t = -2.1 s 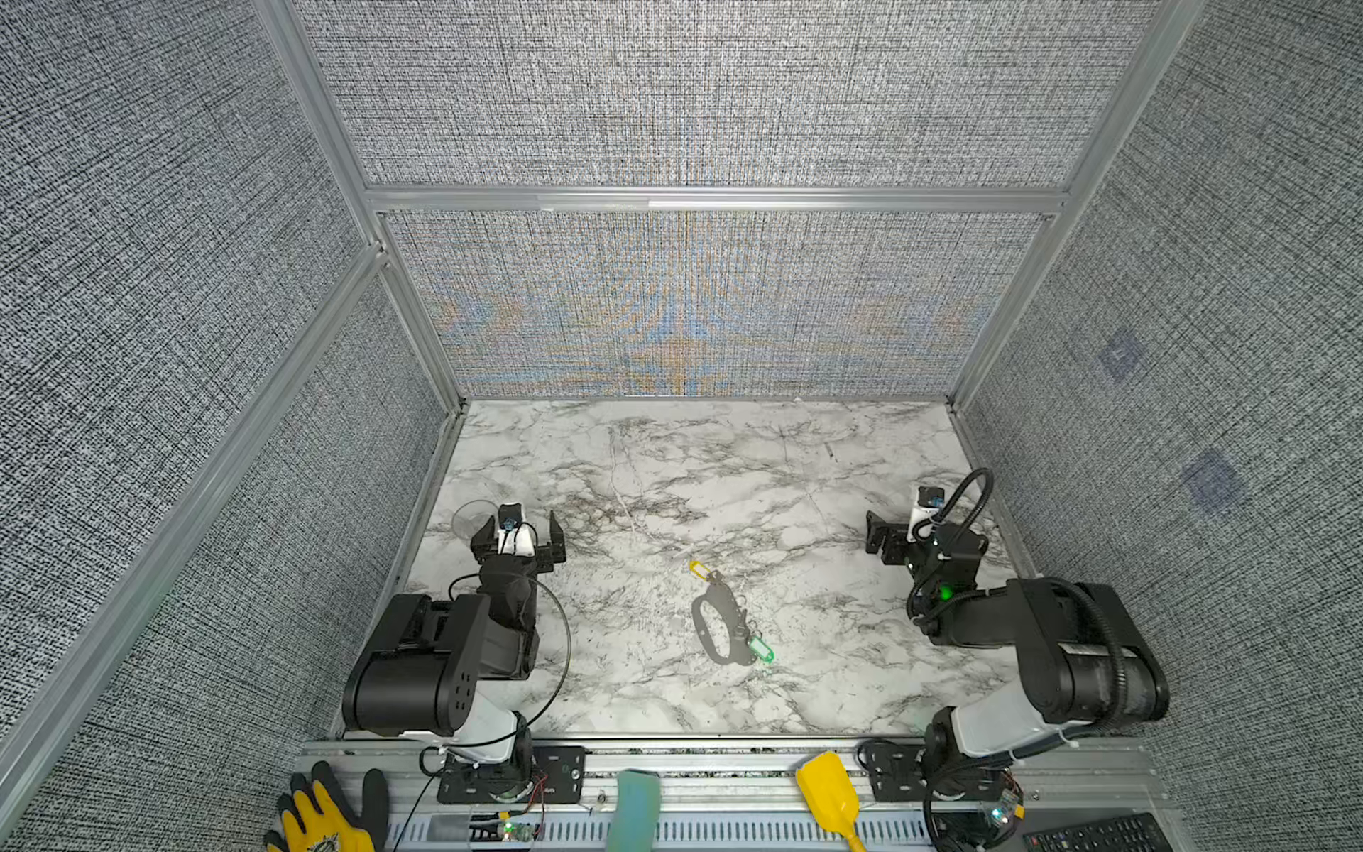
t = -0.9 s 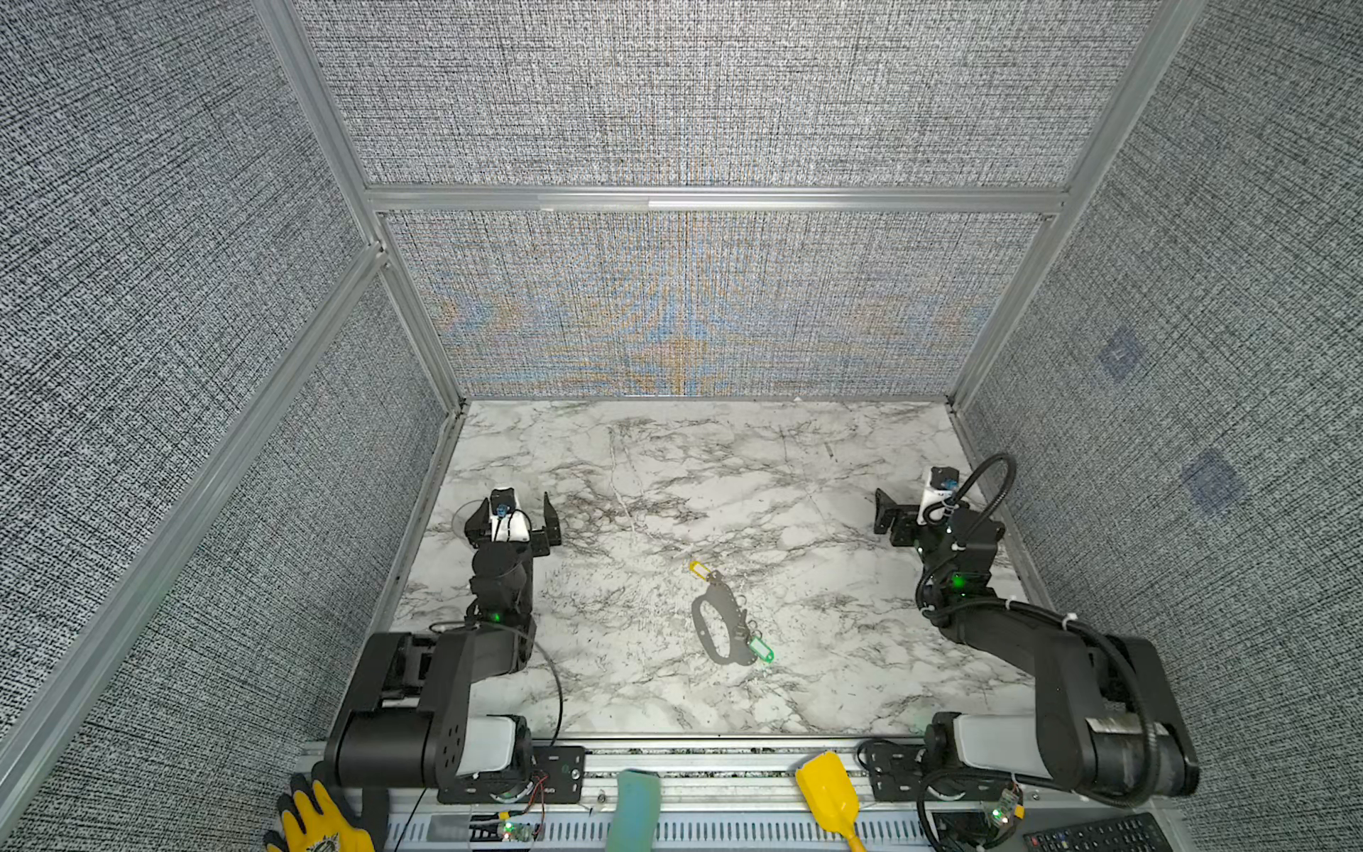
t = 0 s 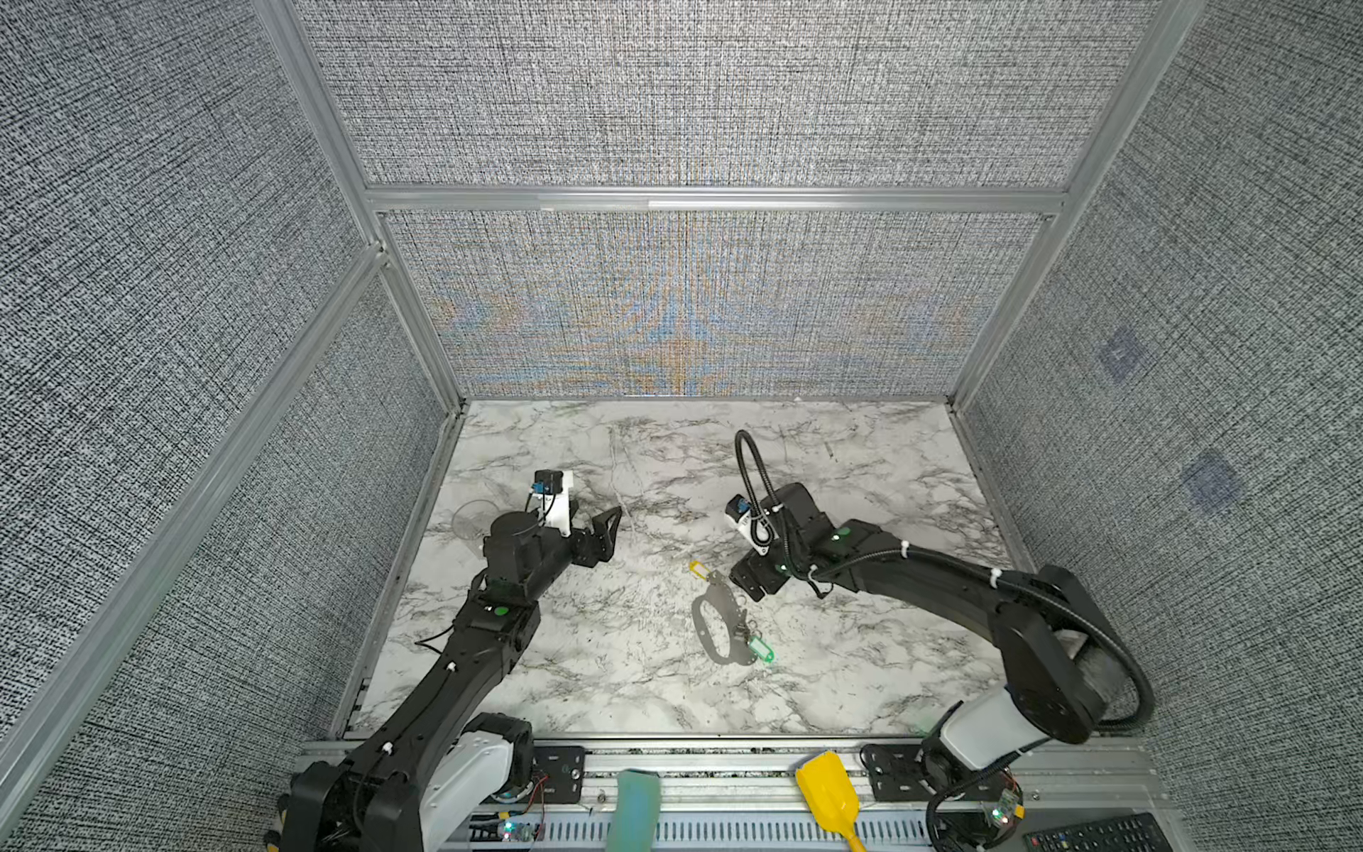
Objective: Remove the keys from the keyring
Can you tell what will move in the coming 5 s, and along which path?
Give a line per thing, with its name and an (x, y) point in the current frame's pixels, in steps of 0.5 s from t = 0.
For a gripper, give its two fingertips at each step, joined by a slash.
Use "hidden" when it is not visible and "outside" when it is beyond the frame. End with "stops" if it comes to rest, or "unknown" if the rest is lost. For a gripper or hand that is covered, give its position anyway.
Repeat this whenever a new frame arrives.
metal keyring plate with handle: (722, 620) (722, 620) (722, 620) (722, 620) (722, 620) (722, 620) (722, 619) (722, 616) (714, 601) (711, 585) (711, 584)
green-capped key: (762, 650) (762, 650) (762, 650) (762, 650) (762, 650) (762, 650) (762, 649) (762, 646) (757, 627) (724, 602) (686, 588)
robot's left gripper: (578, 504)/(619, 510) (583, 523)/(623, 527) (582, 531)/(622, 532) (579, 533)/(619, 534) (579, 535)/(619, 536) (578, 537)/(618, 538) (577, 538)/(617, 539) (577, 534)/(616, 536) (596, 521)/(627, 530) (613, 530)/(638, 546) (649, 549)/(663, 568)
robot's right gripper: (733, 578)/(764, 546) (721, 604)/(750, 569) (716, 601)/(747, 563) (729, 585)/(758, 548) (721, 584)/(732, 572) (718, 581)/(725, 575) (716, 581)/(718, 578) (716, 570)/(717, 569) (712, 558)/(713, 558) stops

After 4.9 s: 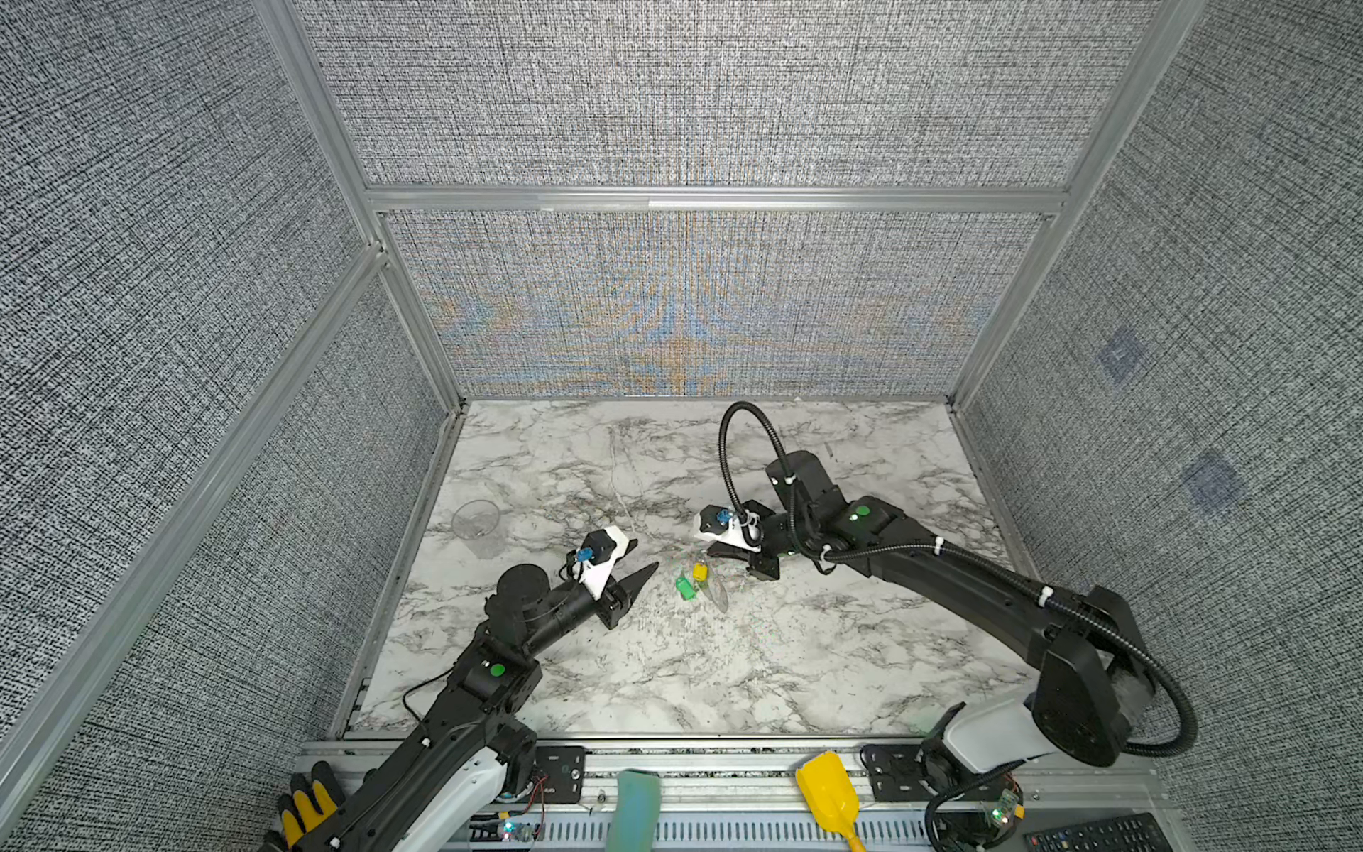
green-capped key: (686, 588) (688, 590) (684, 592) (685, 595) (684, 598) (690, 599) (701, 600) (709, 602) stops
robot's left gripper: (638, 543)/(657, 564) (679, 555)/(687, 570) (687, 555)/(694, 569) (683, 560)/(691, 575) (694, 563)/(700, 574) (700, 569)/(700, 570) (709, 557)/(709, 558) (714, 563)/(714, 564) (716, 566)/(716, 567) (718, 566)/(718, 567) (701, 550)/(710, 574)
robot's right gripper: (710, 552)/(710, 551) (705, 557)/(705, 556) (706, 562)/(706, 561) (708, 566)/(708, 565) (707, 568)/(707, 567) (708, 568)/(708, 567) (727, 577)/(729, 559) (728, 566)/(729, 552) stops

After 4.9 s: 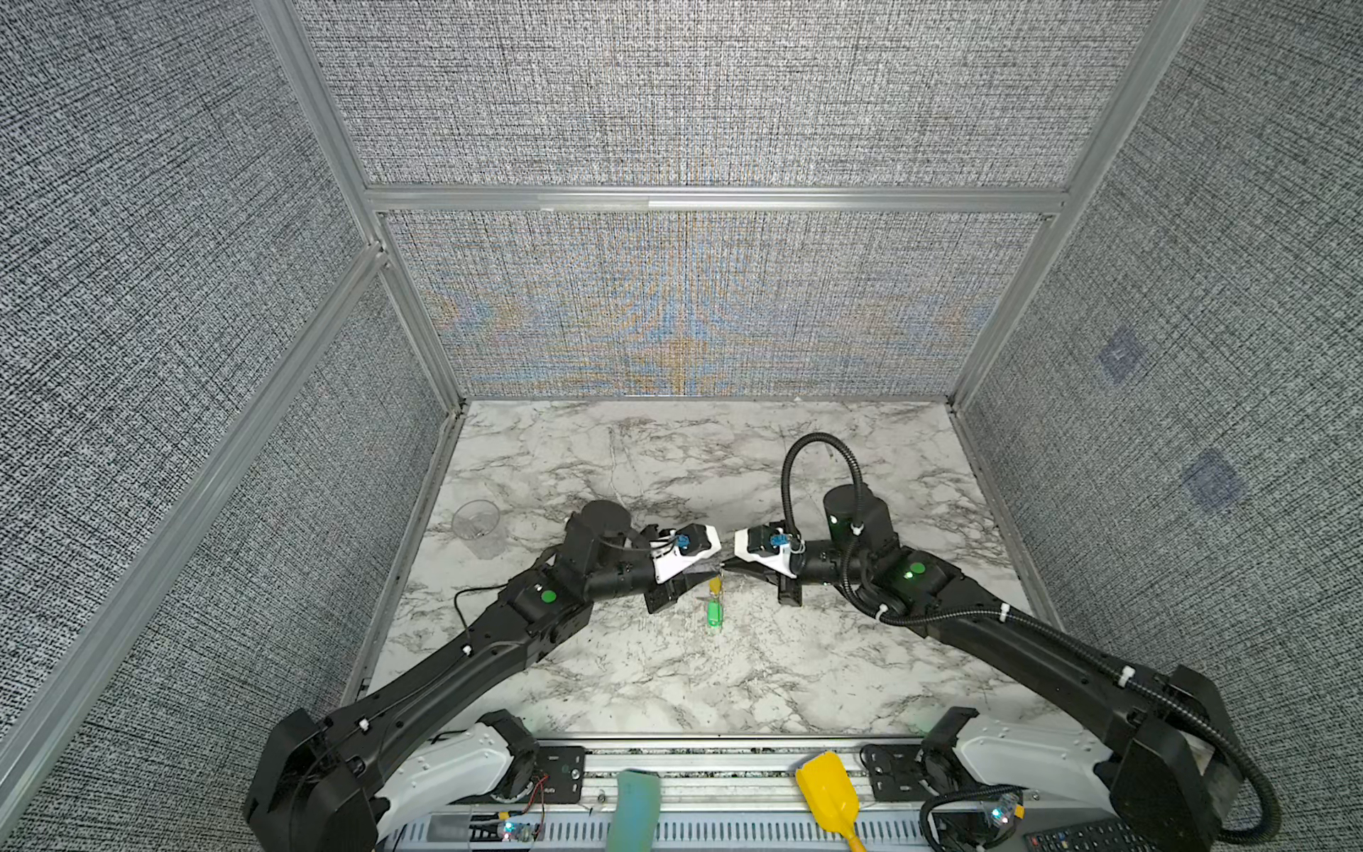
yellow-capped key: (713, 586) (709, 579) (705, 577) (705, 573) (716, 577) (719, 581) (722, 578) (716, 581) (722, 556) hidden hidden
green-capped key: (713, 611) (709, 603) (701, 603) (699, 601) (706, 604) (714, 605) (717, 605) (709, 605) (720, 571) (729, 580) (732, 583)
robot's right gripper: (724, 565)/(724, 564) (719, 557)/(719, 556) (714, 554)/(714, 553) (716, 554)/(718, 549) (735, 561)/(738, 546) (734, 563)/(734, 557) (734, 558)/(734, 557) (727, 557)/(727, 556) (734, 534)/(734, 533) stops

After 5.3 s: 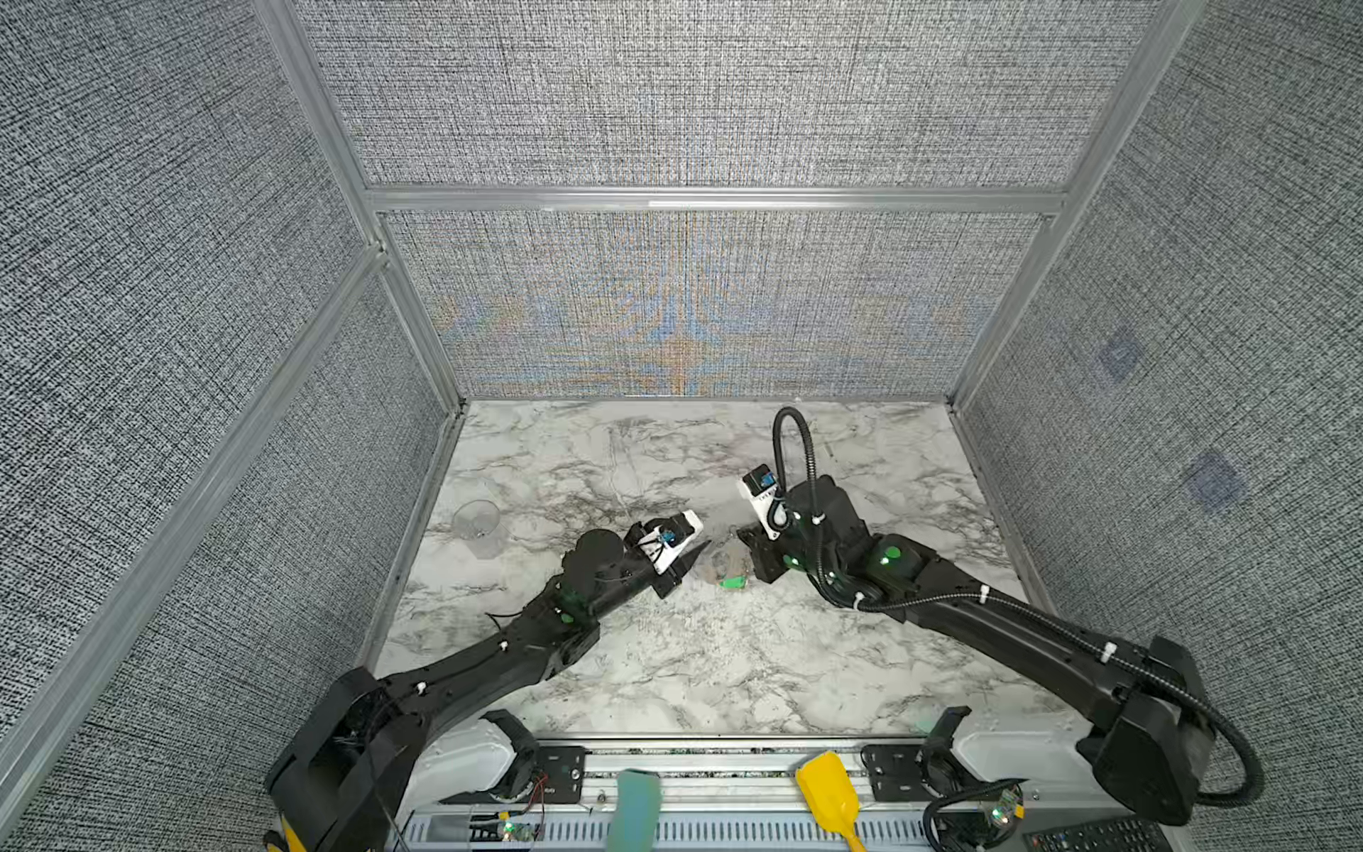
robot's left gripper: (692, 519)/(708, 541) (690, 534)/(705, 556) (699, 549)/(711, 571) (706, 545)/(718, 566) (711, 546)/(722, 567) (713, 549)/(724, 572) (707, 559)/(718, 581) (704, 550)/(718, 573) (701, 547)/(718, 570) (695, 538)/(716, 559) (690, 542)/(710, 563)

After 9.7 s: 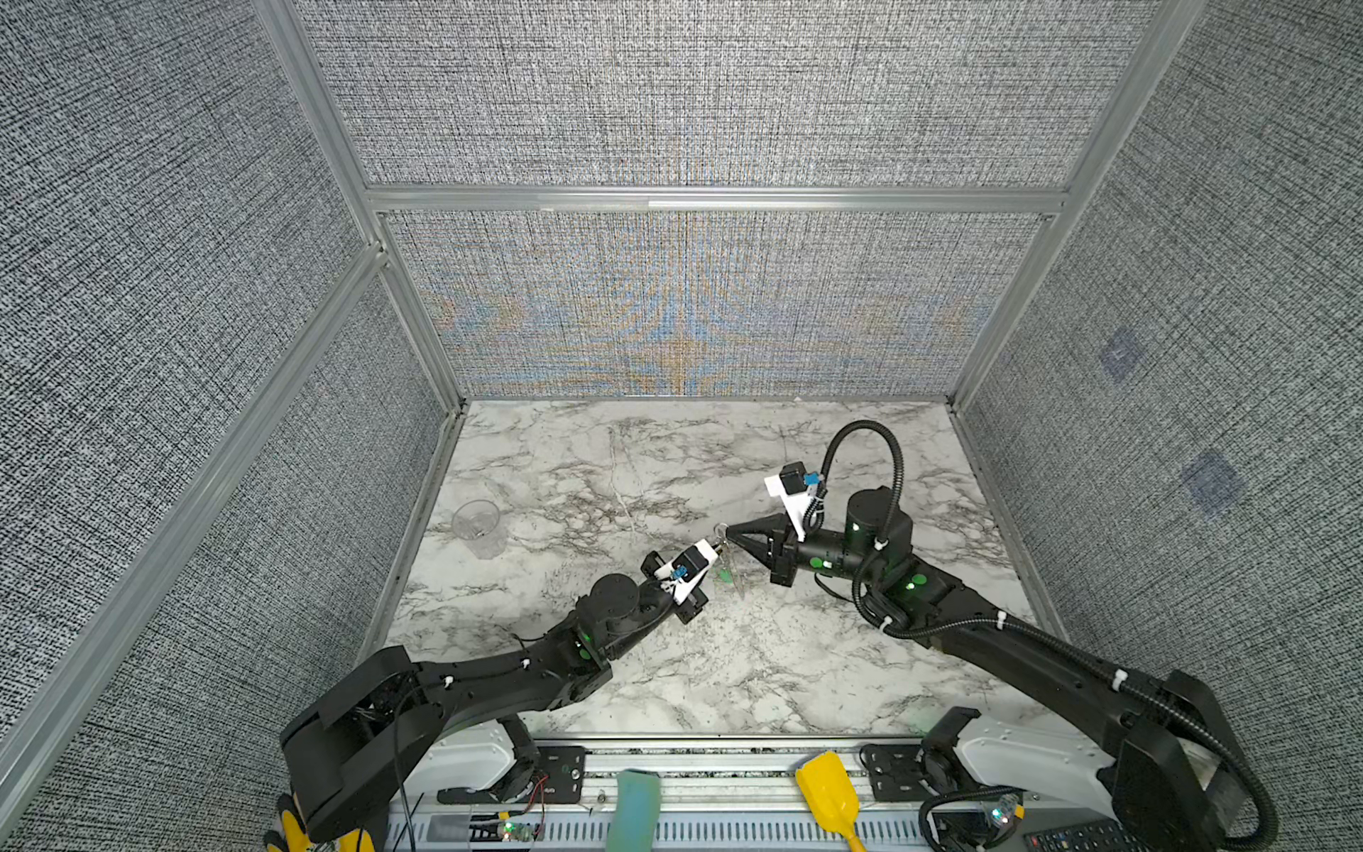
metal keyring plate with handle: (724, 567) (724, 572) (716, 578) (713, 578) (717, 581) (714, 580) (710, 571) (706, 550) (714, 542) stops
yellow-capped key: (716, 547) (714, 546) (713, 547) (712, 546) (711, 542) (710, 539) (709, 535) (709, 522) (717, 512) (726, 505) (727, 501)
green-capped key: (724, 575) (731, 580) (719, 598) (727, 599) (736, 592) (715, 602) (721, 592) (709, 565) (715, 566) (721, 566) (711, 560)
robot's left gripper: (717, 548)/(718, 550) (712, 546)/(713, 548) (715, 546)/(717, 548) (713, 542)/(715, 544) (712, 540)/(713, 542) (711, 536)/(713, 539) (708, 536)/(709, 539) (706, 519)/(707, 521) (715, 512)/(717, 514) (723, 504)/(724, 506) (725, 503)/(727, 505)
robot's right gripper: (728, 530)/(728, 530) (733, 533)/(733, 533) (732, 540)/(732, 540) (731, 545)/(731, 545) (730, 551)/(730, 550) (725, 556)/(725, 555) (721, 555)/(721, 554) (735, 547)/(743, 529) (721, 553)/(735, 533) (730, 536)/(753, 519) (746, 525)/(764, 513)

